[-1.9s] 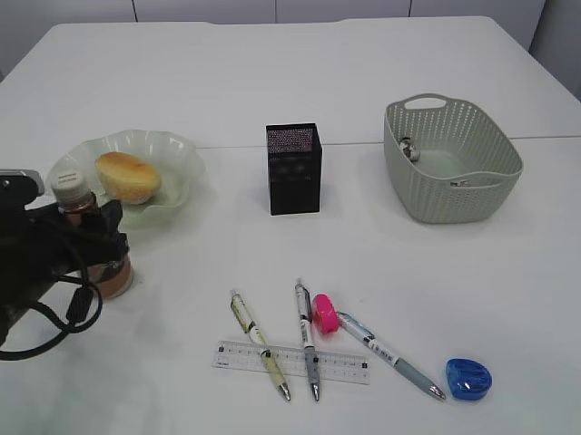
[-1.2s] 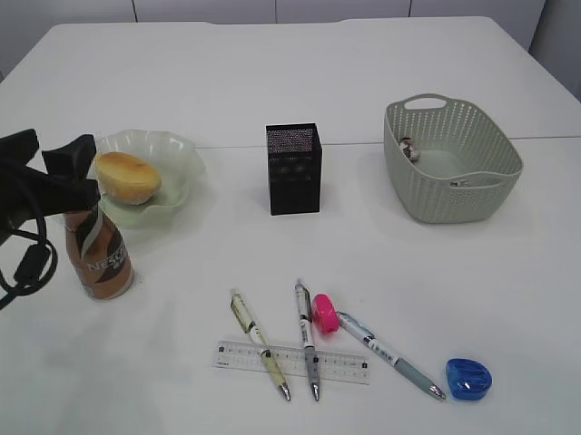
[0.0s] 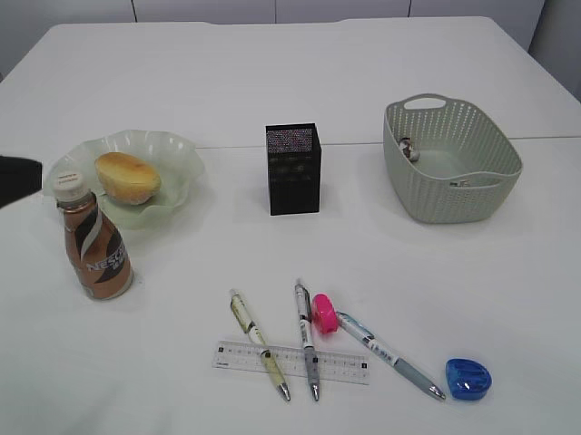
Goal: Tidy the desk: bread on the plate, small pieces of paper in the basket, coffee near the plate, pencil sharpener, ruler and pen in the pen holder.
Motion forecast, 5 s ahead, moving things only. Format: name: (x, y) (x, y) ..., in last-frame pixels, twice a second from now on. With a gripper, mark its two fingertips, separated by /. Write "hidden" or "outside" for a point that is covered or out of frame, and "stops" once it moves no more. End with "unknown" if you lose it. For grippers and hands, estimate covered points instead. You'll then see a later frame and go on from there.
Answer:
robot's left gripper: outside/(33, 173) outside outside outside stops
robot's right gripper: outside outside outside (554, 314)/outside (481, 322)/(529, 335) (472, 318)/(519, 331) (474, 323)/(524, 328) (468, 336)/(520, 345) (469, 337)/(521, 346) (465, 349)/(534, 360) (453, 361)/(507, 369)

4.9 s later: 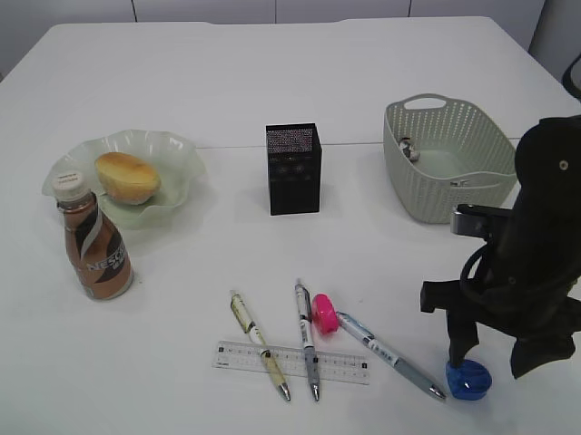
robot's right gripper: (457, 367)/(512, 375) (446, 351)/(499, 359) (446, 368)/(498, 376) (446, 370)/(497, 377) (446, 377)/(497, 384) (443, 373)/(493, 379) (440, 368)/(490, 374) (443, 375)/(493, 380) (450, 384)/(501, 388) stops

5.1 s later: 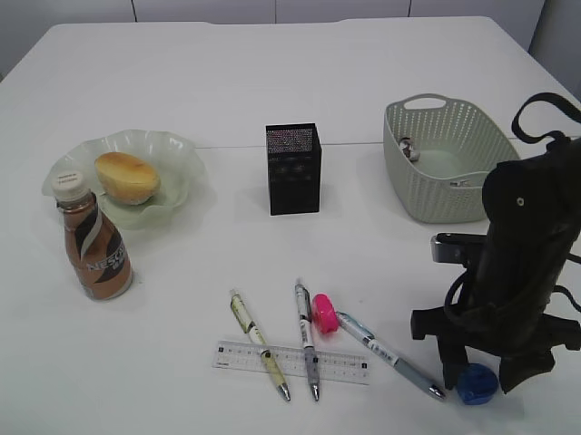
blue pencil sharpener: (477, 383) (479, 384) (482, 385) (483, 386) (483, 386) (483, 386) (483, 386) (483, 386) (481, 381) (468, 329) (411, 188)
robot's right gripper: (451, 389)/(501, 391) (457, 392)/(505, 389) (460, 396)/(508, 390) (461, 400)/(506, 389) (459, 397)/(504, 386) (461, 399)/(505, 388) (462, 405)/(505, 392) (460, 405)/(500, 394) (462, 401)/(496, 392) (448, 344)/(481, 335) (389, 192)/(420, 187)

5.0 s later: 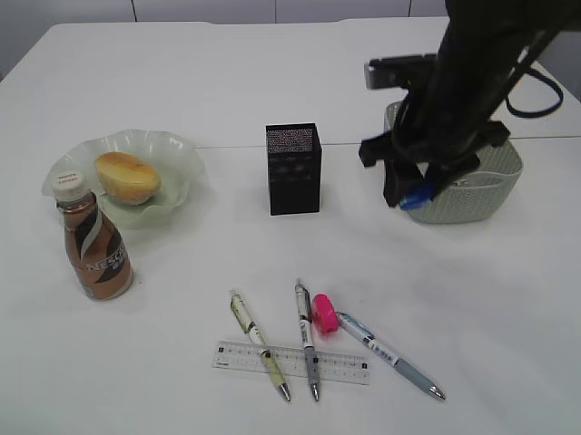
blue pencil sharpener: (416, 193) (354, 130) (325, 121) (305, 109) (290, 113) (290, 128) (291, 132) hidden hidden hidden hidden
robot's right gripper: (395, 206)/(426, 200) (335, 130)/(363, 130) (306, 125)/(331, 125) (287, 105)/(312, 106) (274, 116)/(297, 115) (274, 127)/(297, 125) (279, 130)/(301, 126) (274, 133)/(307, 126) (282, 111)/(315, 101) (313, 117)/(354, 114) (370, 210)/(417, 205)

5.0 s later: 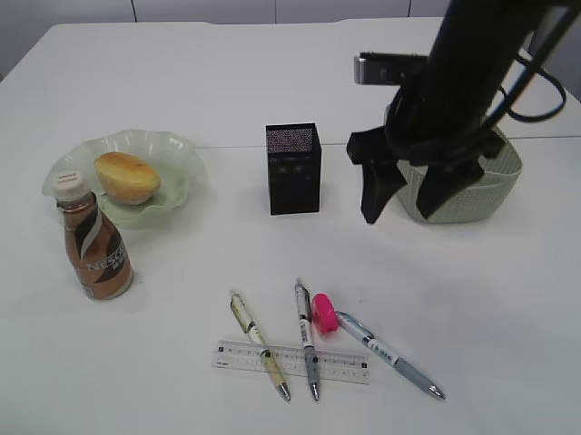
robot's right gripper: (370, 223)/(419, 220) (382, 264)/(433, 263) (328, 280)/(377, 273) (308, 295)/(356, 290) (302, 303)/(348, 299) (296, 307)/(342, 303) (310, 314)/(355, 306) (310, 315)/(350, 309) (309, 317)/(349, 309) (310, 316)/(349, 308) (307, 313)/(346, 304)

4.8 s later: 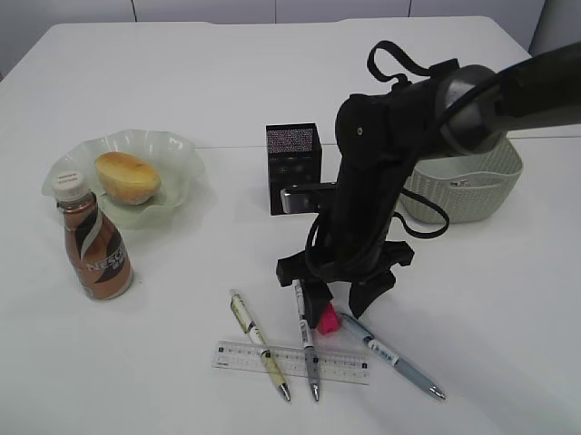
pink pencil sharpener: (325, 314) (325, 314) (326, 314) (325, 314) (325, 314) (328, 313) (331, 311) (327, 297) (313, 264) (297, 203) (291, 140)
robot's right gripper: (311, 322)/(351, 314) (306, 310)/(345, 302) (310, 320)/(349, 311) (306, 319)/(345, 310) (313, 317)/(338, 312) (315, 316)/(334, 312) (322, 312)/(337, 308) (316, 293)/(332, 290) (304, 265)/(319, 262) (289, 201)/(304, 198) (293, 130)/(309, 128)

